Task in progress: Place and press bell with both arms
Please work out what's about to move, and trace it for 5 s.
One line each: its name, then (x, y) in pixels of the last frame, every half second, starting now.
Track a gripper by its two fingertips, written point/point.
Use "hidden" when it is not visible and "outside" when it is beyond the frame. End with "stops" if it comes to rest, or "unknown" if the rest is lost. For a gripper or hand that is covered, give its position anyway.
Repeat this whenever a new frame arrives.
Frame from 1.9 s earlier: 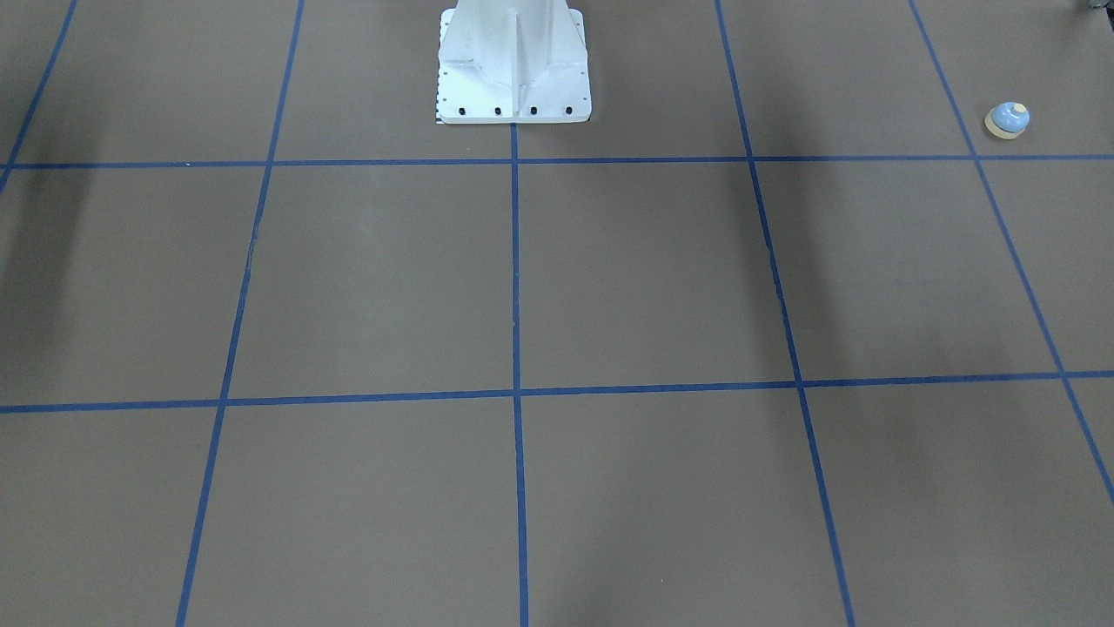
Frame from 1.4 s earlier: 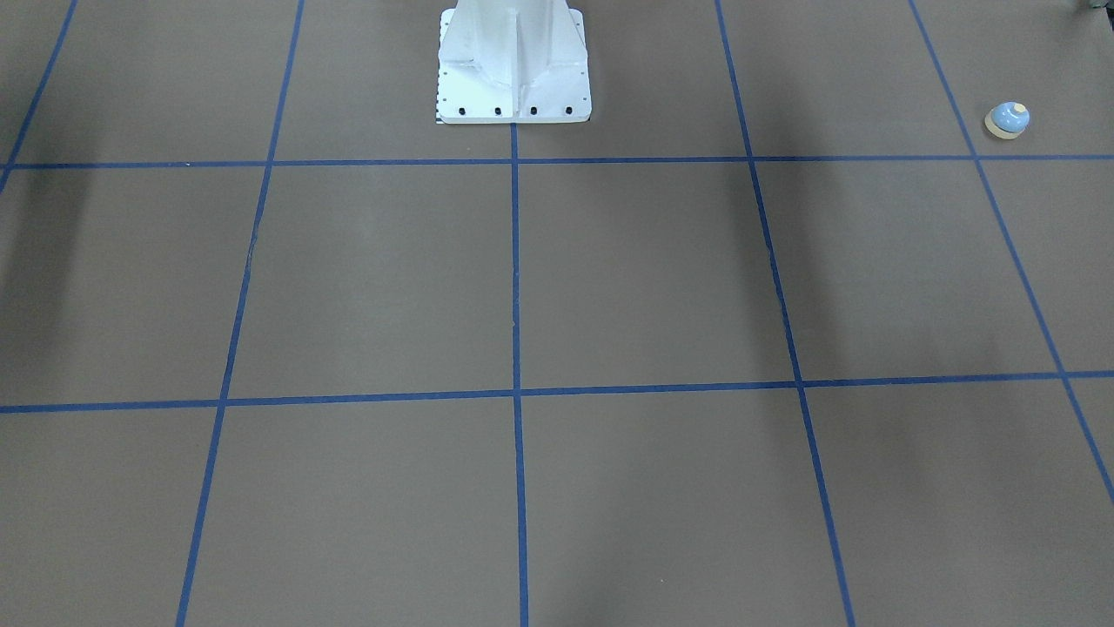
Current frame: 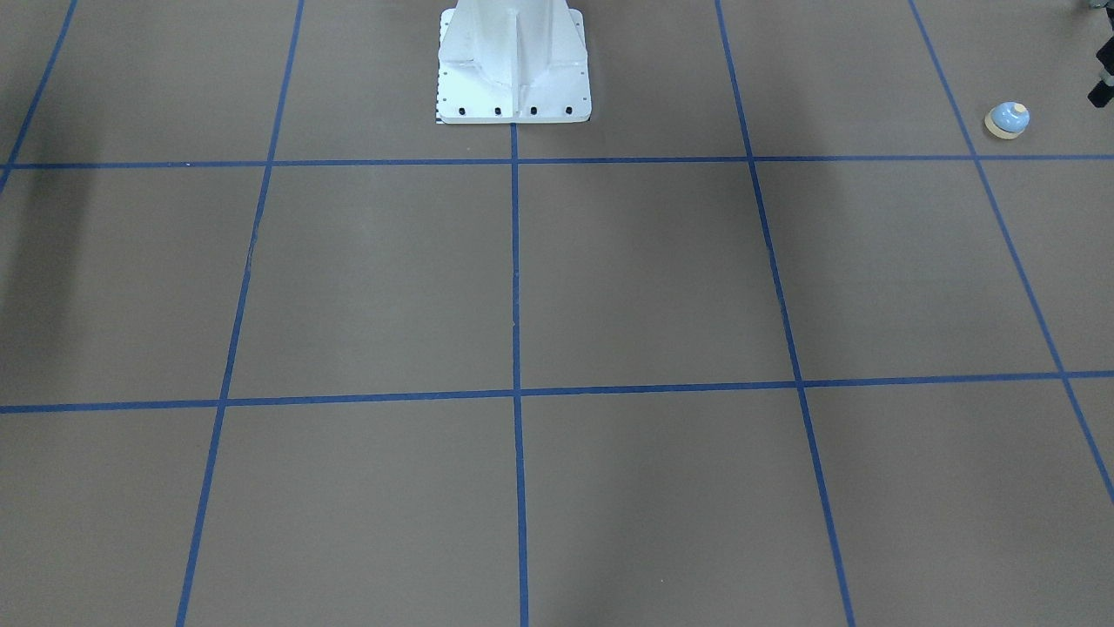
robot's left gripper: outside/(1095, 106) (1051, 59)/(985, 81) (936, 71)/(888, 113) (900, 61)/(874, 112) (913, 74)/(912, 122) (936, 63)/(946, 106) (965, 77)/(976, 117) (990, 77)/(1003, 117) (996, 86)/(1008, 126) (1004, 87)/(1013, 128) (1009, 92)/(1018, 133)

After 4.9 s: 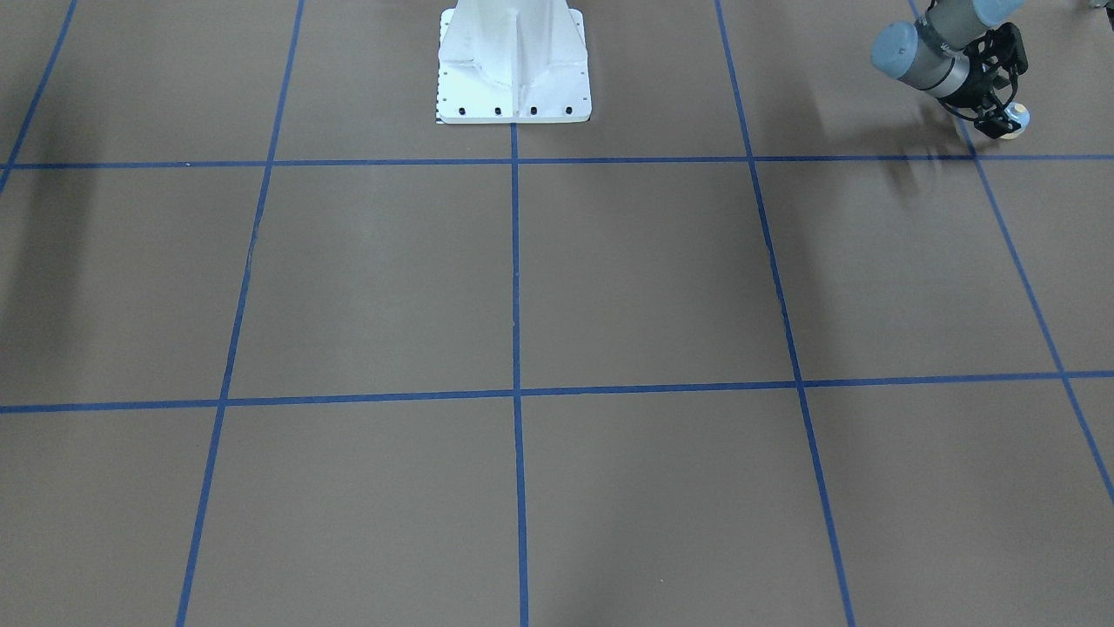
small blue bell: (1008, 120) (1009, 120) (1010, 119) (1016, 108) (1013, 106) (978, 139) (943, 173) (834, 216) (700, 263) (631, 298) (574, 332)
robot's left gripper: (1007, 91)/(1016, 131) (1014, 97)/(1022, 138) (1017, 99)/(1024, 138) (1018, 106)/(1024, 133) (1027, 81)/(1030, 111) (1002, 79)/(999, 113) (959, 160)/(944, 195) (896, 220)/(859, 249) (735, 279)/(684, 289) (610, 344)/(561, 340) (550, 368)/(505, 359)

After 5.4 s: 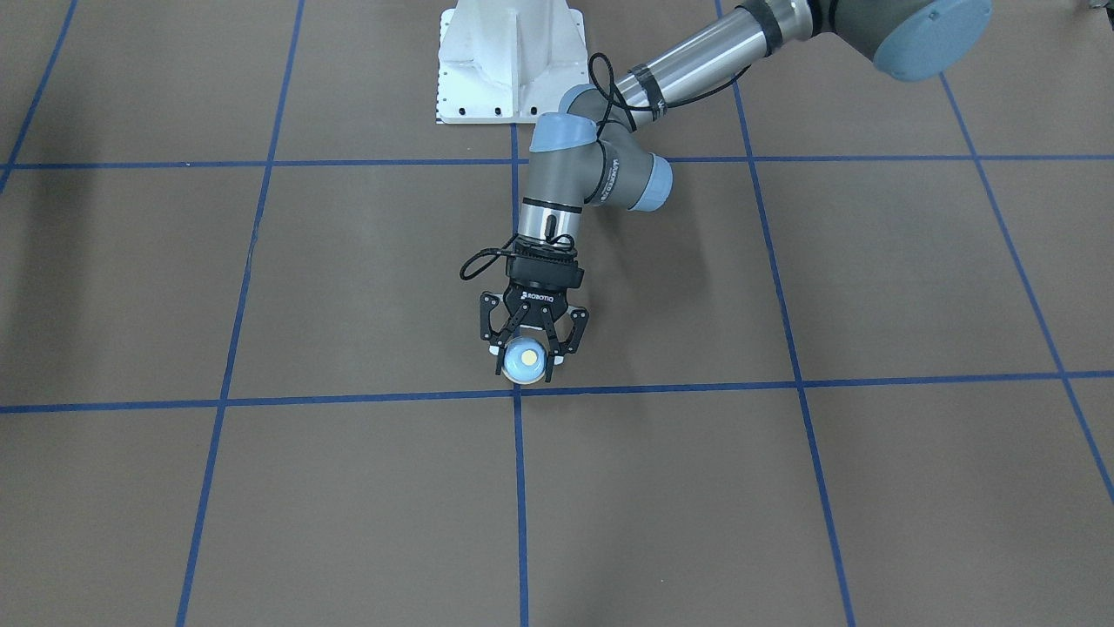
robot's left gripper: (543, 383)/(500, 376) (537, 392)/(494, 386) (531, 394)/(489, 389) (534, 389)/(470, 380) (531, 417)/(463, 405) (615, 475)/(540, 463) (745, 510)/(668, 495) (906, 511)/(826, 490) (1073, 456)/(988, 431) outside/(1035, 342) (1105, 323)/(1029, 300)
robot's right gripper: outside outside outside outside outside outside (151, 313)/(79, 319) (323, 304)/(316, 304) (430, 319)/(430, 319) (483, 350)/(483, 350) (511, 370)/(511, 370)

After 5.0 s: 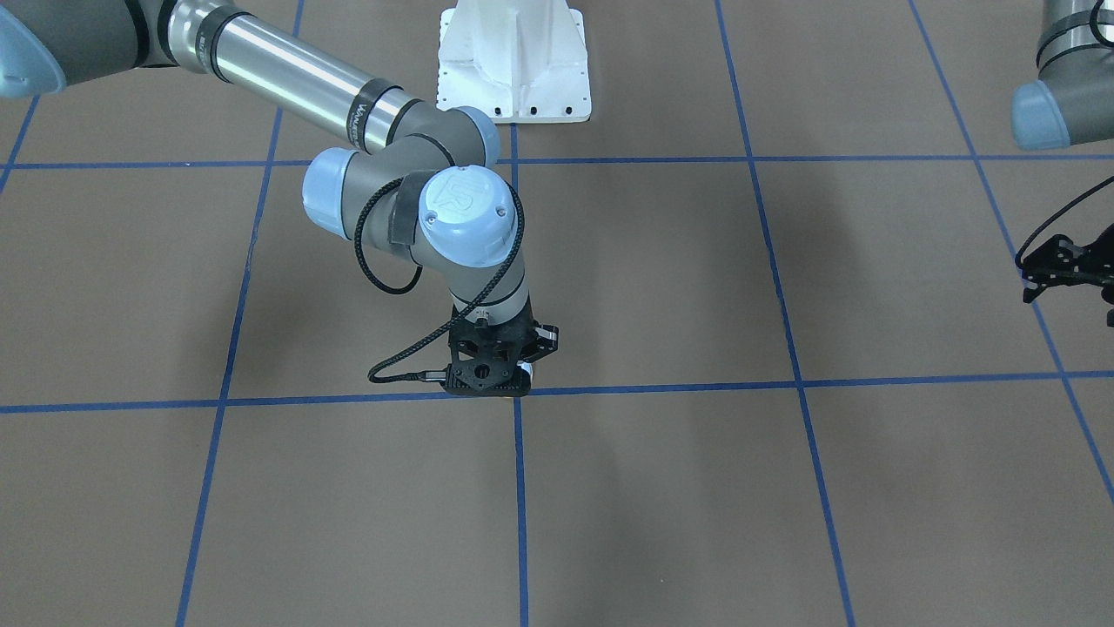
robot's left gripper: (1105, 322)/(1028, 299) (1105, 317)/(1028, 295) (1104, 317)/(1027, 295) (1104, 318)/(1027, 295) outside/(1056, 289) outside outside outside outside outside outside
robot's right gripper: (512, 370)/(512, 370) (510, 370)/(510, 370) (503, 372)/(503, 372) (509, 371)/(508, 371) (479, 347)/(435, 345) (312, 323)/(231, 330) (83, 320)/outside outside outside outside outside

